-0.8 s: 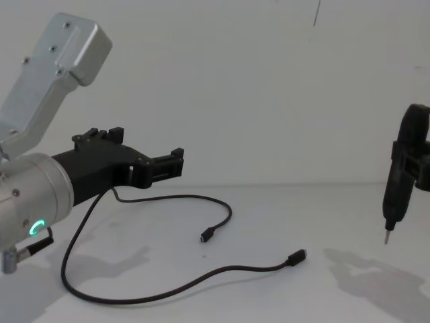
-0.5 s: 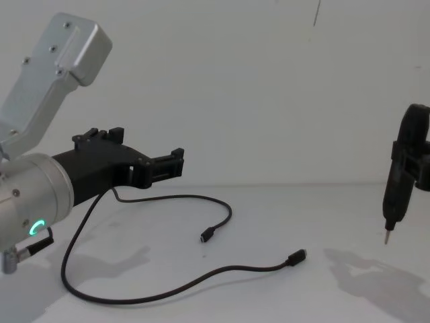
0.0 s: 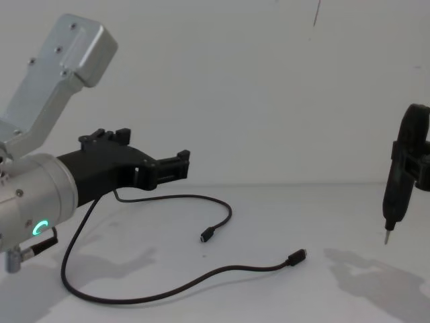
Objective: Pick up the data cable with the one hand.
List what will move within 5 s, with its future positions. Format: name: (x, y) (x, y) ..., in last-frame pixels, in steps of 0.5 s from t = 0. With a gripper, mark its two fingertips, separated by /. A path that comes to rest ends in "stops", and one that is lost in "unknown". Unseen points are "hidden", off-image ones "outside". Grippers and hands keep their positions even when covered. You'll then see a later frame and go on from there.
black data cable: (165, 248) (165, 248) (165, 248) (165, 248) (165, 248) (165, 248) (165, 248) (170, 243) (175, 236) (181, 228) (182, 226)
black voltage tester pen: (404, 167) (404, 167) (404, 167) (404, 167) (404, 167) (404, 167) (404, 167) (404, 167) (404, 166) (405, 162) (407, 145)
left gripper: (126, 135)/(186, 157) (161, 146)/(217, 174) (192, 178)/(241, 213) (200, 213)/(243, 253) (205, 238)/(243, 277) (219, 252)/(248, 281) (230, 262)/(239, 274) (234, 253)/(238, 260) (235, 234)/(239, 241) (234, 214)/(238, 222) (234, 209)/(237, 218)
right gripper: (395, 152)/(405, 146) (395, 152)/(405, 146) (395, 152)/(405, 146) (395, 152)/(405, 146) (395, 152)/(405, 146) (395, 152)/(405, 146) (395, 152)/(405, 146) (395, 152)/(405, 146) (395, 151)/(405, 145) (396, 146)/(406, 140) (399, 127)/(409, 123)

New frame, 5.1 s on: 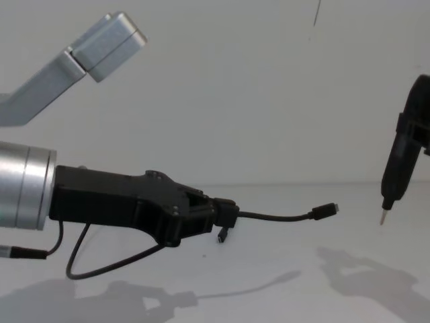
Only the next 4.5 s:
black voltage tester pen: (408, 142) (403, 138) (398, 127) (393, 114) (390, 113) (390, 117) (390, 121) (389, 125) stops
right gripper: (400, 124)/(410, 120) (398, 115)/(408, 112) (396, 102)/(406, 100) (394, 86)/(404, 86) (391, 86)/(401, 86) (391, 91)/(401, 90) (391, 96)/(401, 94) (390, 99)/(400, 98) stops

